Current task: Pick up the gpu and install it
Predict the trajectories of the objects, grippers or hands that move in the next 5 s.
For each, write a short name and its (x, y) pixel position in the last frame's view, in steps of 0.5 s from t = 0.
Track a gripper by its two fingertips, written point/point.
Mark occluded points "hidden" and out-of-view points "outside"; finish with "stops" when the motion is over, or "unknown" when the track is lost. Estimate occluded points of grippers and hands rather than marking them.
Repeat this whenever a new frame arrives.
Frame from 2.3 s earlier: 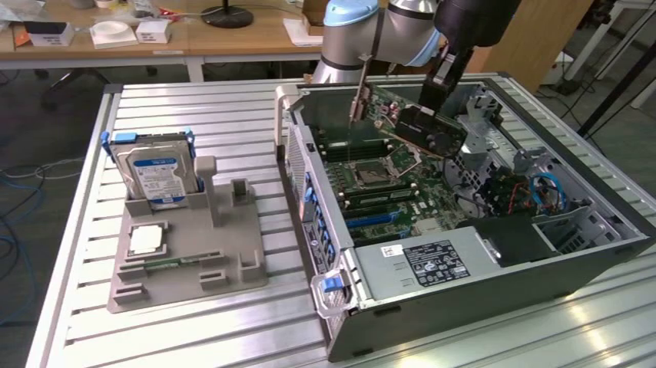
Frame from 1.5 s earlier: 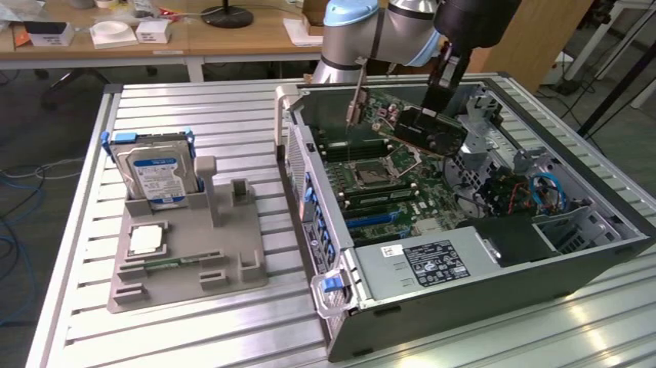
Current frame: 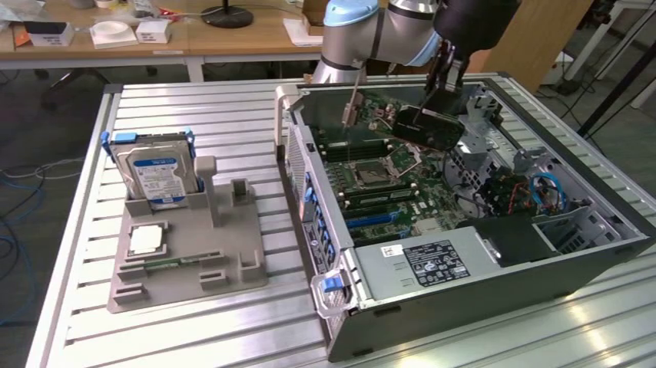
graphics card: (404, 122) (402, 123) (401, 124) (400, 125) (400, 126) (400, 128) (400, 129) (400, 131) (401, 132) stops

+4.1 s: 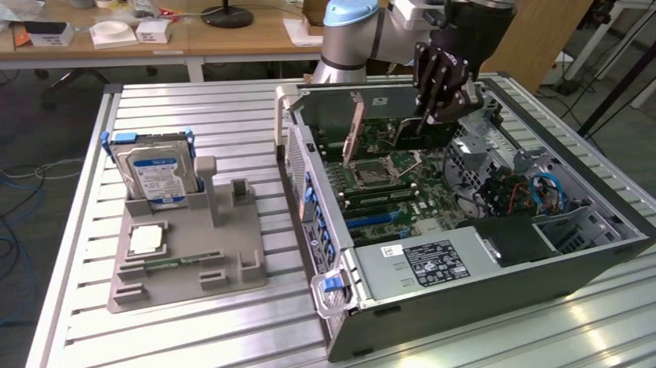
graphics card: (401, 133) (401, 134) (401, 138) (401, 142) (401, 148) (402, 154) (400, 160) (399, 164) (398, 167) (398, 171) (397, 174)
gripper: (418, 125)/(422, 133) (417, 126)/(422, 134) (418, 130)/(422, 138) (419, 135)/(423, 143) (421, 141)/(425, 149) (421, 147)/(425, 155) (420, 151)/(424, 160) (419, 155)/(423, 164) (418, 161)/(422, 169) (416, 166)/(420, 175) (416, 168)/(419, 177)

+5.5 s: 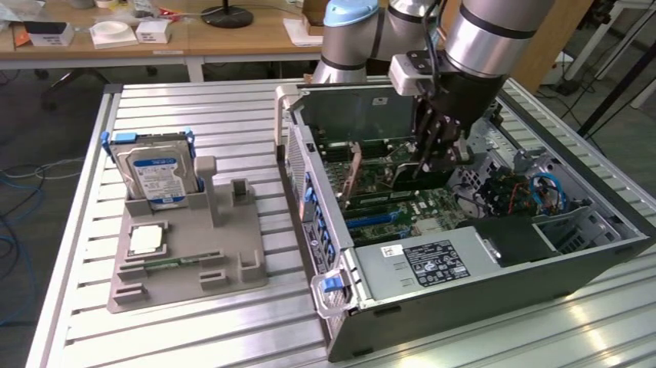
graphics card: (397, 178) (394, 180) (392, 183) (389, 185) (386, 187) (384, 190) (381, 193) (378, 196) (375, 199) stops
gripper: (415, 169)/(419, 178) (413, 172)/(418, 180) (411, 172)/(416, 181) (406, 174)/(410, 183) (402, 177)/(406, 185) (399, 181)/(403, 190) (395, 186)/(399, 194) (390, 189)/(394, 197) stops

